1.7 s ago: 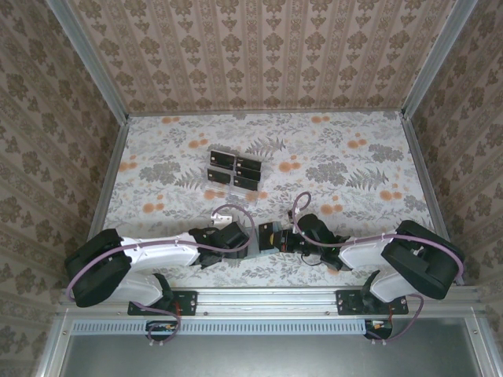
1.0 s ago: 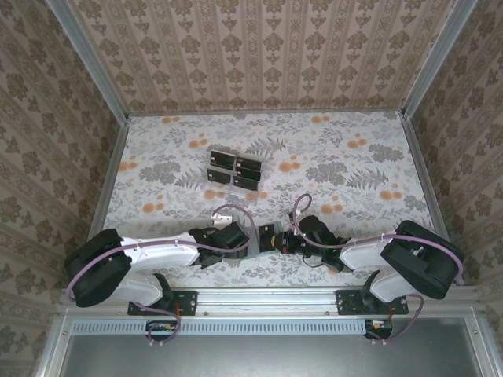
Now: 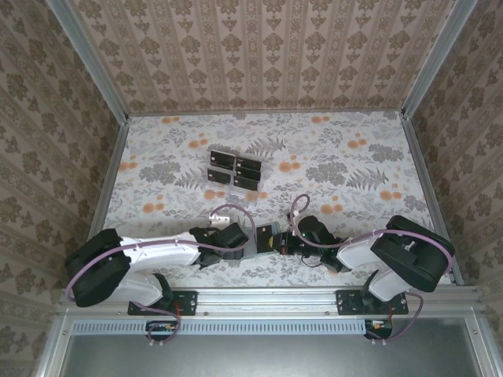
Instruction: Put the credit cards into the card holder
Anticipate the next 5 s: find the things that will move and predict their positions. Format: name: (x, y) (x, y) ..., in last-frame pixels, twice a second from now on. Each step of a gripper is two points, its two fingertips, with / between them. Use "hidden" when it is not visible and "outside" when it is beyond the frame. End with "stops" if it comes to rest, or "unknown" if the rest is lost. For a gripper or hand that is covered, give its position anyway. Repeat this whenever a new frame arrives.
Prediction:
black credit card: (265, 239) (265, 239) (266, 235) (265, 234) (263, 235) (261, 235) (261, 234) (262, 233) (258, 232) stops
robot's left gripper: (207, 242)/(235, 244) (207, 242)/(235, 244) (203, 236)/(232, 238) (206, 233)/(234, 235) (204, 223)/(232, 223) (204, 223)/(233, 225) (204, 231)/(232, 234) (203, 237)/(231, 239) stops
robot's right gripper: (270, 241)/(271, 241) (271, 241)/(271, 241) (271, 236)/(271, 236) (272, 243)/(272, 243) (269, 245)/(270, 245) (265, 241)/(265, 241) (269, 233)/(269, 233) (266, 236)/(267, 236) (262, 233)/(262, 233) stops

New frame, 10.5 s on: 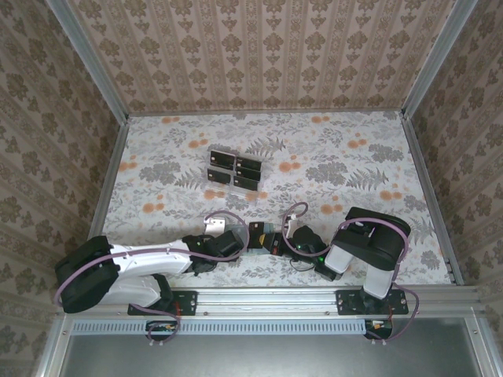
black credit card: (256, 235) (254, 236) (254, 237) (254, 238) (253, 239) (253, 240) (252, 240) (249, 240) stops
robot's left gripper: (203, 241)/(231, 243) (203, 241)/(231, 243) (203, 241)/(231, 243) (203, 241)/(231, 243) (203, 241)/(231, 243) (203, 241)/(231, 244) (203, 242)/(231, 244) (203, 242)/(231, 244) (202, 242)/(230, 244) (196, 238)/(225, 237) (191, 240)/(219, 239)
robot's right gripper: (261, 238)/(261, 238) (260, 238)/(261, 239) (258, 239)/(258, 239) (259, 241)/(260, 241) (259, 242)/(259, 242) (258, 242)/(259, 243) (258, 243)/(259, 243) (254, 242)/(255, 243) (249, 241)/(252, 243) (241, 239)/(251, 242) (249, 242)/(260, 243)

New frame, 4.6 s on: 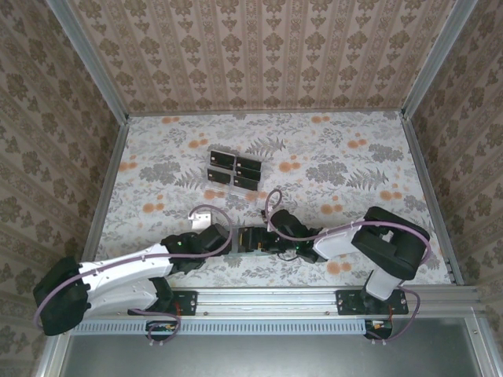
robot's right gripper: (241, 240)/(252, 242) (250, 242)/(260, 242) (249, 240)/(256, 240) (247, 240)/(251, 240) (247, 237)/(257, 237) (249, 238)/(255, 237) (249, 239)/(253, 239) (244, 238)/(246, 238) (242, 238)/(252, 237) (253, 239)/(263, 239) (251, 237)/(256, 236)

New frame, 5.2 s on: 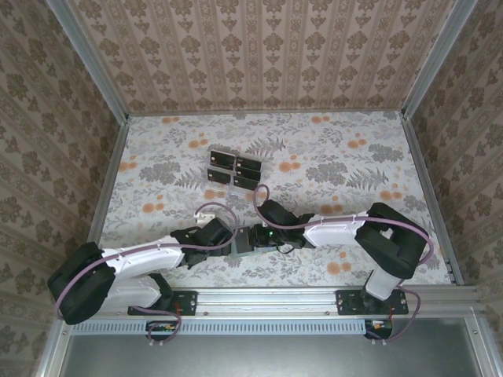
robot's left gripper: (195, 240)/(223, 240) (197, 239)/(224, 239) (196, 239)/(224, 239) (192, 239)/(220, 238) (188, 241)/(217, 241) (190, 241)/(218, 241) (192, 240)/(220, 240) (192, 240)/(220, 239) (185, 239)/(214, 237) (190, 236)/(218, 235) (192, 235)/(220, 234)
robot's right gripper: (250, 239)/(254, 239) (247, 240)/(251, 240) (242, 240)/(246, 240) (241, 239)/(246, 239) (245, 237)/(250, 237) (243, 238)/(247, 238) (243, 239)/(247, 239) (240, 238)/(245, 238) (255, 219)/(269, 217) (256, 224)/(270, 219) (254, 233)/(267, 228)

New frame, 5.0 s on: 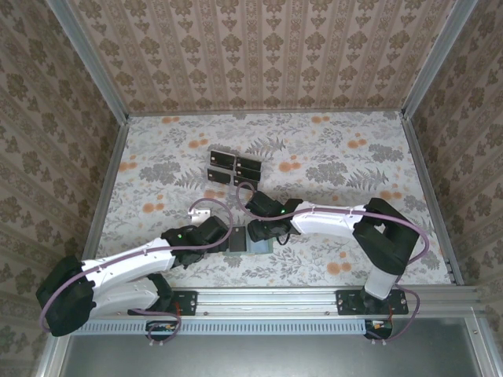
black credit card: (237, 240) (237, 240) (234, 240) (232, 242) stops
robot's left gripper: (192, 235)/(220, 234) (195, 235)/(223, 234) (196, 238)/(224, 238) (196, 238)/(224, 238) (196, 238)/(224, 238) (195, 237)/(223, 236) (182, 242)/(210, 238) (181, 243)/(209, 237) (174, 220)/(200, 210) (174, 210)/(200, 200) (174, 210)/(200, 200)
robot's right gripper: (254, 233)/(267, 228) (254, 234)/(266, 229) (250, 231)/(261, 230) (245, 234)/(256, 234) (241, 233)/(252, 233) (234, 235)/(245, 236) (218, 238)/(230, 239) (222, 211)/(235, 210) (233, 174)/(244, 169) (237, 179)/(244, 173) (242, 183)/(247, 177)

